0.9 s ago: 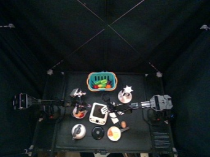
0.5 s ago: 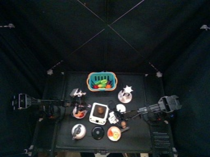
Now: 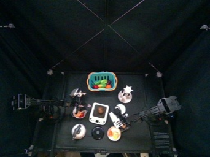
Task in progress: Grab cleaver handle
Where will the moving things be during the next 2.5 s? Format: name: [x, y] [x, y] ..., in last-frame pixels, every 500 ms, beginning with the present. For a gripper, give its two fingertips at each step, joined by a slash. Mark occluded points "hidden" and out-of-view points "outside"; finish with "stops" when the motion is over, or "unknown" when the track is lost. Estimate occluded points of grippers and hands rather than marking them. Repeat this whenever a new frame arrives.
robot's right gripper: [114, 125]/[120, 121] [117, 125]/[122, 121] [117, 125]/[122, 120] [117, 124]/[122, 120] [117, 122]/[119, 121] [118, 120]/[120, 118]

